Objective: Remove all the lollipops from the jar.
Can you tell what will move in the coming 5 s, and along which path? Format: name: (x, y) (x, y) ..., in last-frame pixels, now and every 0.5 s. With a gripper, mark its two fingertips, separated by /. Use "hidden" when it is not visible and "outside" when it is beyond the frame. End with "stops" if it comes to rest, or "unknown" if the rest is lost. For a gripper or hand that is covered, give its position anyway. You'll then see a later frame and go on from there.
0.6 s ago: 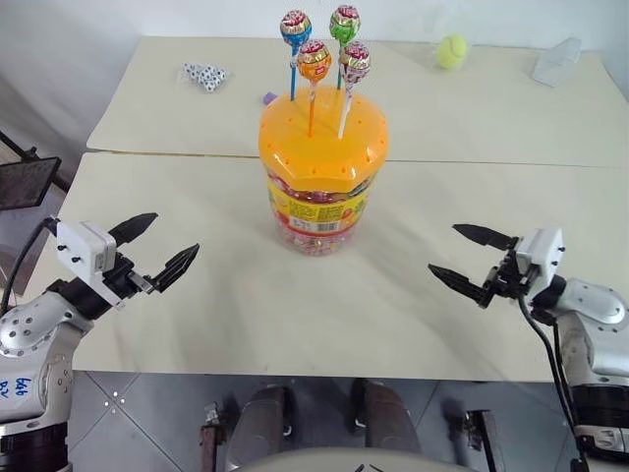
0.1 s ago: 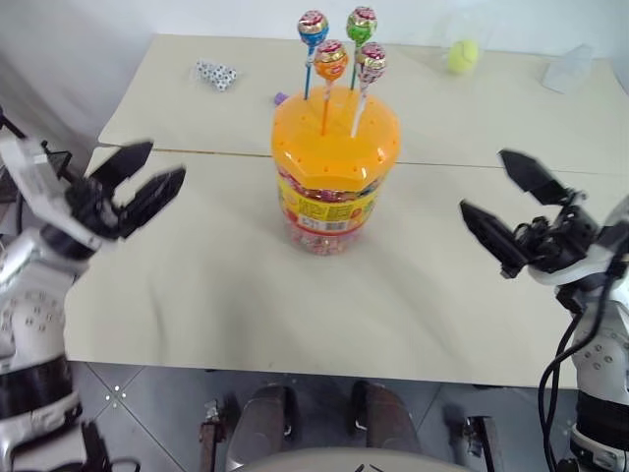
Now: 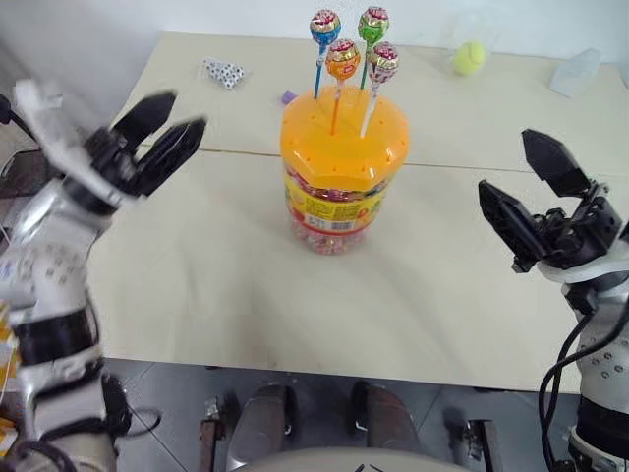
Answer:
blue lollipop: (321, 51) (312, 47) (278, 12) (203, 167) (137, 283) hidden hidden hidden (119, 268) (115, 272) (113, 274)
orange lollipop: (338, 83) (331, 82) (316, 84) (315, 83) (314, 83) (309, 83) (281, 60) (219, 123) (181, 278) (186, 292) (182, 290)
pink lollipop with white stick: (375, 86) (368, 84) (353, 85) (353, 85) (352, 85) (346, 84) (337, 84) (338, 84) (342, 84) (334, 83) (331, 78)
green lollipop: (369, 46) (361, 45) (346, 41) (345, 42) (344, 43) (338, 43) (332, 42) (334, 42) (334, 42) (325, 41) (322, 41)
left gripper: (176, 92)/(206, 118) (250, 79)/(267, 94) (286, 7)/(291, 10) (210, 168)/(222, 174) (148, 257)/(168, 274) (224, 128)/(241, 164) (283, 53)/(293, 76) (226, 116)/(231, 120) (172, 263)/(183, 272) (155, 214)/(176, 242) (146, 161)/(166, 205)
right gripper: (522, 131)/(481, 181) (518, 142)/(476, 192) (502, 144)/(460, 198) (442, 195)/(426, 256) (410, 219)/(408, 285) (472, 166)/(442, 231) (489, 150)/(450, 217) (443, 189)/(426, 261) (394, 207)/(397, 279) (369, 128)/(354, 192) (327, 87)/(310, 121)

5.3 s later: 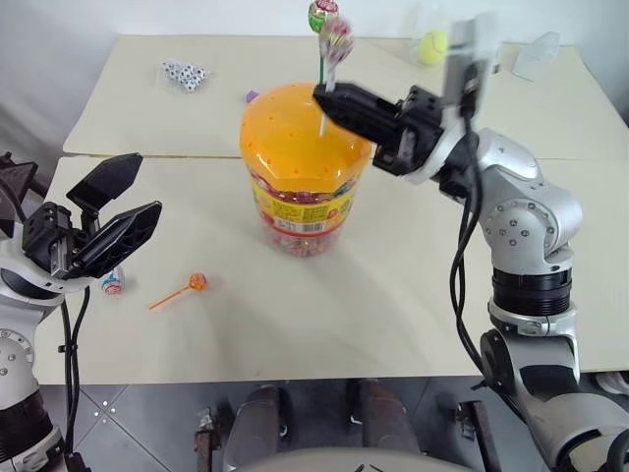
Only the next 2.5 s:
pink lollipop with white stick: (330, 72) (483, 150) (470, 227) (429, 224) stops
green lollipop: (322, 41) (321, 41) (304, 41) (324, 50) (392, 92) (459, 134)
left gripper: (142, 154)/(161, 203) (213, 197)/(232, 259) (194, 190)/(215, 245) (149, 158)/(169, 197) (178, 180)/(198, 230) (208, 202)/(227, 262)
right gripper: (317, 86)/(313, 93) (478, 160)/(473, 168) (461, 183)/(448, 203) (370, 45)/(357, 69) (418, 94)/(409, 109) (465, 143)/(460, 149)

